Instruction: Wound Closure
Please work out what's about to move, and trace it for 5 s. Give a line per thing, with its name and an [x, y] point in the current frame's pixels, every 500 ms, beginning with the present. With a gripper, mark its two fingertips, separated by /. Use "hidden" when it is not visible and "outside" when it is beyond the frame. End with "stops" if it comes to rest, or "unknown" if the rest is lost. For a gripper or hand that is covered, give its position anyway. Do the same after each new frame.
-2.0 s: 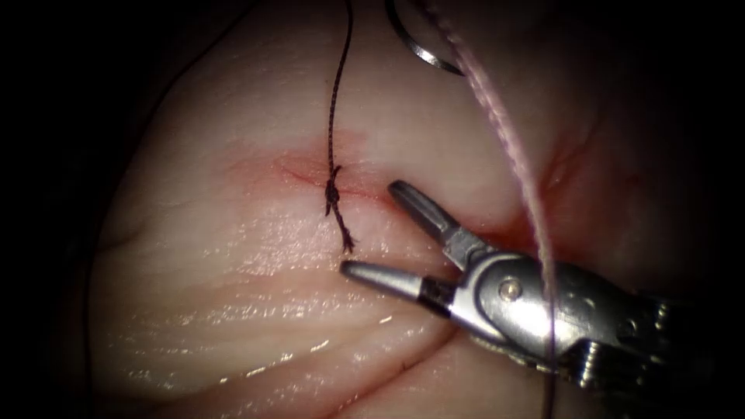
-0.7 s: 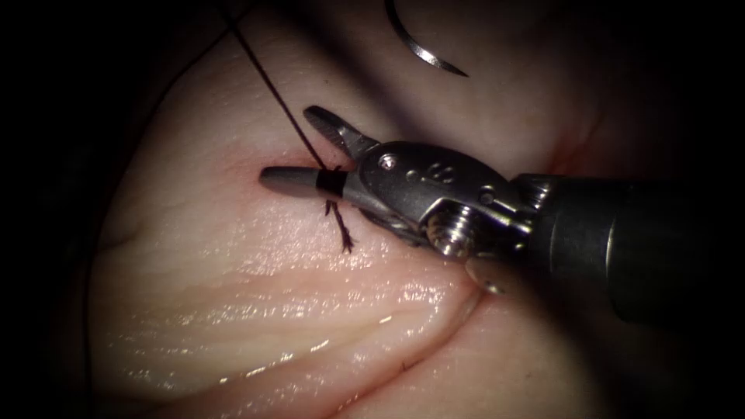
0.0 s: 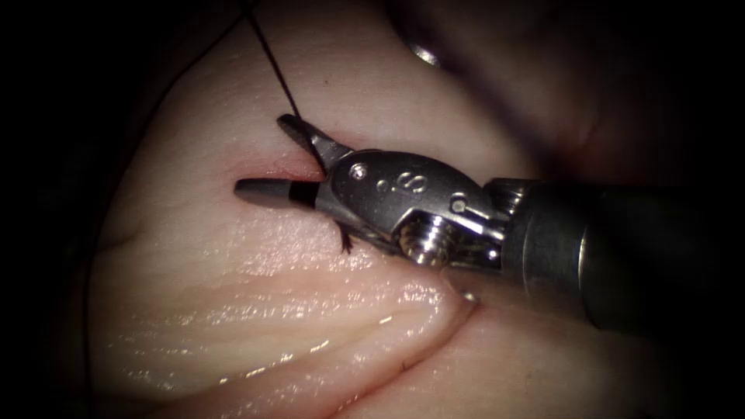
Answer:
short black suture thread: [282, 84] [276, 84] [313, 76] [403, 71] [526, 64] [526, 79] [535, 114] [544, 149] [553, 154] [561, 145] [561, 149]
left gripper: outside outside outside outside outside outside outside [573, 128]/[554, 304] [549, 182]/[534, 344] [508, 256]/[499, 398] [397, 239]/[412, 379]
right gripper: [279, 119]/[235, 189] [279, 109]/[235, 178] [250, 129]/[233, 156] [291, 139]/[284, 152] outside outside outside outside outside outside outside

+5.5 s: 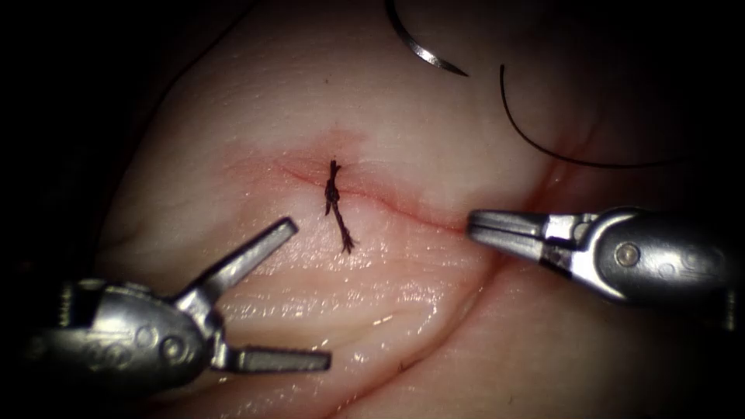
left gripper: [292, 223]/[329, 361] [338, 204]/[365, 303] [349, 211]/[367, 292] [359, 217]/[369, 280] [359, 228]/[363, 258] [348, 222]/[350, 235] [338, 204]/[340, 218] [331, 207]/[332, 221] [328, 216]/[329, 232] [325, 226]/[326, 240] [324, 229]/[325, 243]
right gripper: [470, 216]/[468, 232] [464, 217]/[462, 232] [461, 218]/[459, 233] [459, 219]/[456, 235] [457, 219]/[454, 234] [427, 203]/[422, 258] [383, 188]/[377, 276] [330, 175]/[323, 264] [282, 169]/[277, 256] [255, 165]/[249, 249] [242, 188]/[239, 232]

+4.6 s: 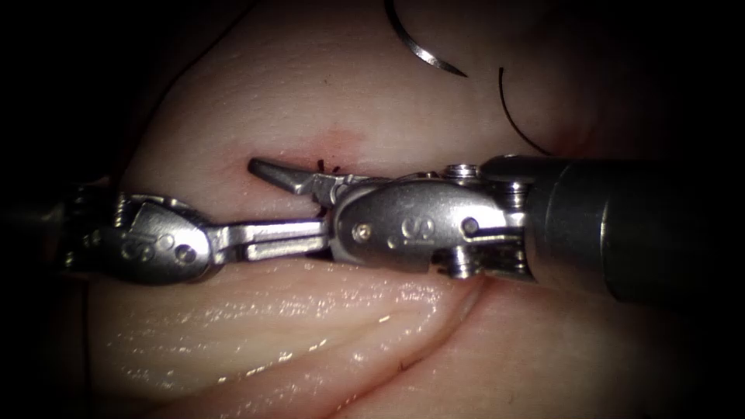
frayed black suture end: hidden hidden hidden hidden hidden [231, 195] [219, 207] [217, 203] [217, 198] stops
left gripper: [325, 228]/[326, 242] [324, 230]/[325, 244] [308, 219]/[309, 233] [281, 201]/[282, 214] [254, 182]/[256, 196] [242, 194]/[243, 213] [206, 199]/[211, 248] [173, 200]/[192, 283] [173, 173]/[201, 274] [255, 120]/[266, 160] [362, 42]/[379, 99]
right gripper: [250, 164]/[244, 248] [239, 194]/[238, 228] [271, 206]/[270, 236] [332, 206]/[329, 263] [392, 206]/[388, 289] [426, 213]/[418, 302] [444, 216]/[433, 304] [455, 218]/[443, 306] [476, 212]/[461, 303] [553, 183]/[527, 276] [603, 175]/[574, 269]

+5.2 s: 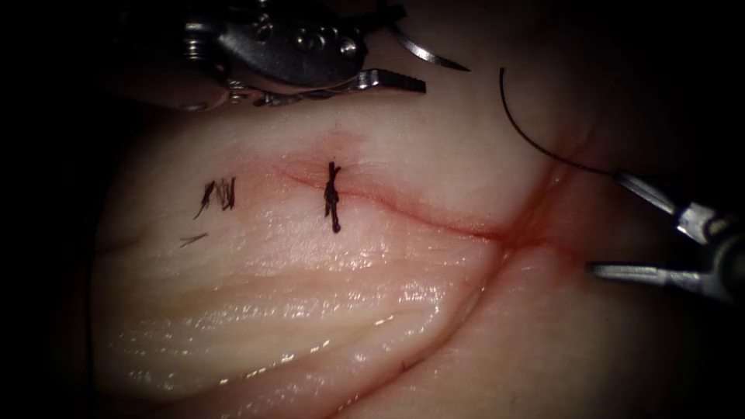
curved suture needle: [409, 42] [409, 42] [411, 49] [418, 65] [425, 82] [407, 131] [405, 187] [408, 208] [410, 221] [411, 234] [435, 203]
long black suture thread: [116, 169] [116, 169] [116, 169] [116, 169] [116, 169] [130, 164] [171, 137] [191, 127] [204, 122] [204, 123] [216, 125]
left gripper: [403, 10]/[425, 87] [434, 25]/[442, 92] [459, 47]/[459, 102] [476, 80]/[473, 121] [493, 113]/[487, 140] [474, 203]/[466, 229] [454, 278]/[445, 303] [447, 306]/[438, 330] [443, 324]/[434, 346] [448, 333]/[438, 355] [444, 305]/[428, 363]
right gripper: [617, 176]/[588, 270] [612, 177]/[583, 271] [609, 178]/[580, 272] [609, 177]/[580, 271] [609, 177]/[580, 270] [582, 186]/[574, 215] [495, 159]/[509, 228] [428, 148]/[451, 229] [369, 144]/[397, 222] [355, 161]/[367, 197] [394, 124]/[397, 150]

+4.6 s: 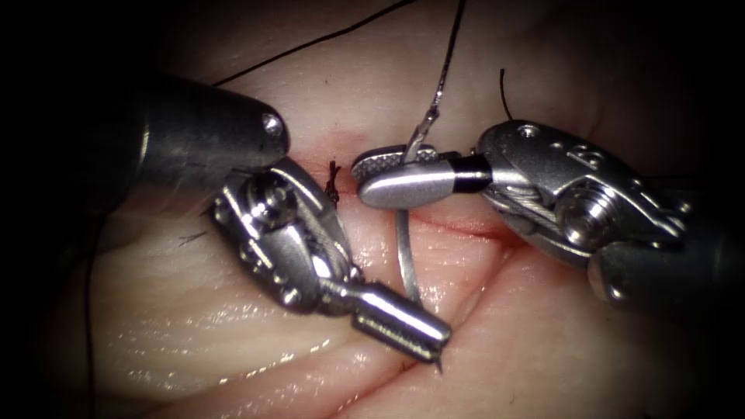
curved suture needle: [411, 236] [441, 194] [450, 149] [440, 135] [422, 139] [400, 159] [379, 191] [359, 223] [349, 250] [388, 213] [395, 188]
long black suture thread: [204, 123] [220, 125] [227, 126] [228, 124] [252, 115] [264, 124] [258, 147] [251, 170] [256, 186] [276, 157] [279, 142]
short black suture thread: [561, 159] [561, 159] hidden hidden [561, 159] [560, 161] [558, 164] [557, 167] [553, 173] [557, 169] [558, 164]
frayed black suture end: [218, 194] [218, 194] [218, 194] [218, 194] [219, 196] [222, 198] [226, 199] [230, 199] [244, 203] [233, 201] [229, 197]
left gripper: [448, 334]/[438, 356] [443, 297]/[426, 365] [406, 247]/[401, 294] [375, 223]/[381, 237] [374, 240]/[379, 253] [360, 247]/[365, 260] [334, 242]/[339, 256] [308, 237]/[314, 251] [302, 235]/[307, 249] [351, 240]/[357, 254] [371, 233]/[376, 246]
right gripper: [352, 166]/[361, 193] [405, 113]/[406, 139] [432, 60]/[425, 86] [430, 38]/[417, 66] [409, 45]/[396, 75] [385, 77]/[374, 106] [366, 123]/[356, 147] [347, 168]/[339, 189] [338, 205]/[328, 225] [375, 165]/[364, 188] [382, 137]/[369, 160]

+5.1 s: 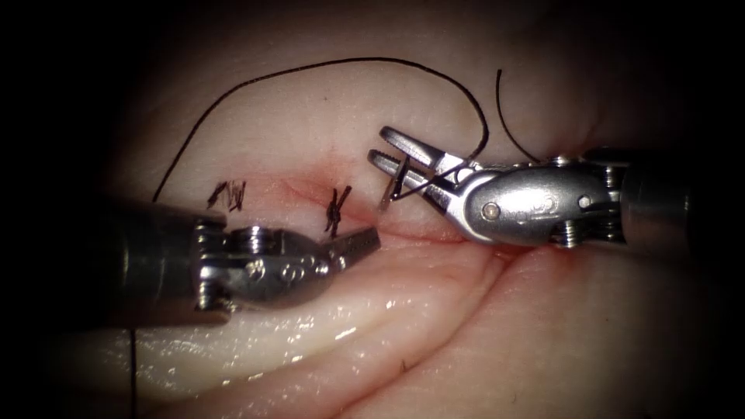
curved suture needle: [395, 184] [389, 172] [385, 167] [381, 169] [374, 191] [366, 235] [389, 227] [390, 223] [382, 213] [390, 263] [393, 257]
long black suture thread: [279, 140] [268, 128] [255, 123] [244, 120] [244, 123] [244, 132] [198, 128] [204, 126] [227, 116] [233, 123] [235, 123]
short black suture thread: [558, 163] [556, 163] [554, 168] [551, 173] [549, 179] [550, 176] [556, 163] stops
frayed black suture end: [228, 197] [220, 208] [215, 212] [211, 215] [206, 221] [201, 215] [207, 205] [207, 205] [209, 204] stops
left gripper: [374, 232]/[378, 244] [346, 254]/[349, 268] [346, 260]/[350, 274] [346, 267]/[351, 280] [345, 279]/[349, 292] [340, 268]/[344, 280] [346, 254]/[349, 268] [346, 254]/[349, 268] [347, 256]/[350, 270] [350, 255]/[354, 270] [355, 265]/[357, 280]
right gripper: [382, 132]/[369, 155] [376, 114]/[363, 140] [366, 111]/[358, 131] [358, 112]/[353, 127] [344, 140]/[339, 152] [332, 187]/[325, 200] [328, 133]/[319, 171] [347, 122]/[335, 179] [348, 120]/[342, 140] [357, 178]/[349, 196] [372, 177]/[360, 225]

